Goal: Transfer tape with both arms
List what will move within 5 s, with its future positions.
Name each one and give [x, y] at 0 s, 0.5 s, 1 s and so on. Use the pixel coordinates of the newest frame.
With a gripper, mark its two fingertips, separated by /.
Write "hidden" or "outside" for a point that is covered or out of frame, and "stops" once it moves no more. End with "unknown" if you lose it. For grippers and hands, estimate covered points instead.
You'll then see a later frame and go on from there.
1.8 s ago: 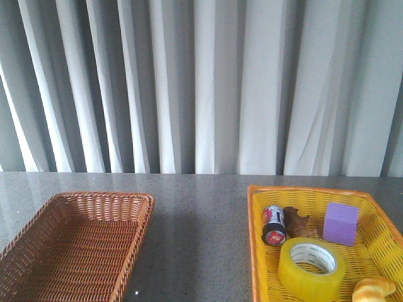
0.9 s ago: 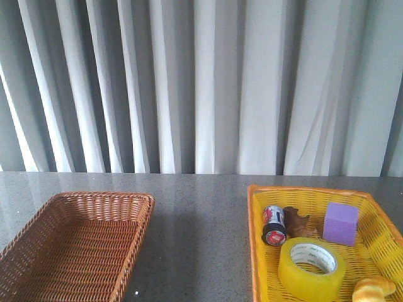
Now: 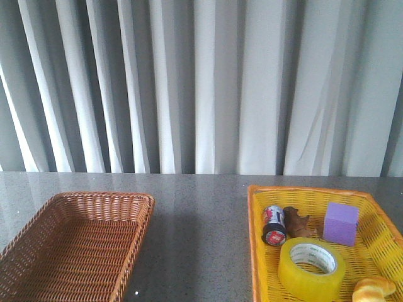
yellow tape roll: [312, 269] [312, 269] [312, 269] [312, 269] [312, 269] [313, 268] [280, 181] [209, 227] [186, 264] [191, 270] [192, 271]
robot's right gripper: outside outside [359, 205]/[390, 201] [331, 248]/[357, 245] [322, 262]/[345, 259] [328, 260]/[337, 259] [304, 164]/[312, 164] [186, 213]/[192, 209] [196, 254]/[202, 249] [200, 254]/[211, 246] [202, 196]/[218, 187]

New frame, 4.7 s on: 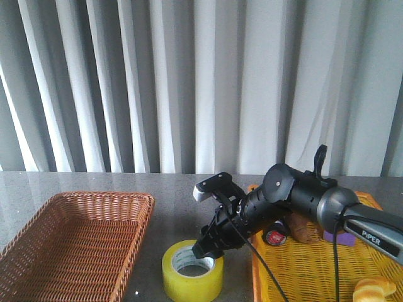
robot's left gripper: outside outside outside outside [27, 206]/[32, 209] [88, 178]/[104, 179] [113, 176]/[130, 185] [140, 210]/[156, 221] [161, 229]/[176, 239] [167, 241]/[182, 250] [165, 253]/[180, 262]
robot's right gripper: [198, 250]/[212, 241] [216, 149]/[229, 141] [302, 151]/[302, 151] outside outside outside outside outside outside stops

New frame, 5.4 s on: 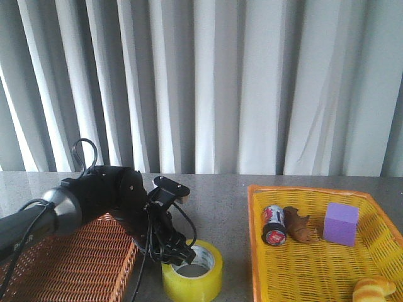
yellow tape roll: [192, 271] [191, 272] [190, 274] [196, 262] [167, 213] [91, 200] [62, 228] [74, 251] [76, 250] [76, 258] [76, 265]
robot's left gripper: [166, 251]/[180, 260] [170, 252]/[179, 258] [172, 253]/[179, 257] [177, 236]/[184, 240] [153, 186]/[160, 189] [59, 170]/[68, 173] [39, 213]/[48, 215] [51, 235]/[60, 237] [52, 234]/[60, 235] [56, 248]/[65, 250] [54, 250]/[63, 252]

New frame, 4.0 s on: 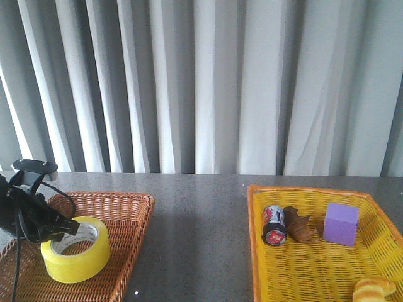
yellow tape roll: [76, 250] [76, 257] [76, 265] stops
robot's left gripper: [52, 234]/[60, 235] [56, 248]/[65, 250] [54, 250]/[63, 252] [20, 193]/[42, 197] outside outside outside outside outside outside outside

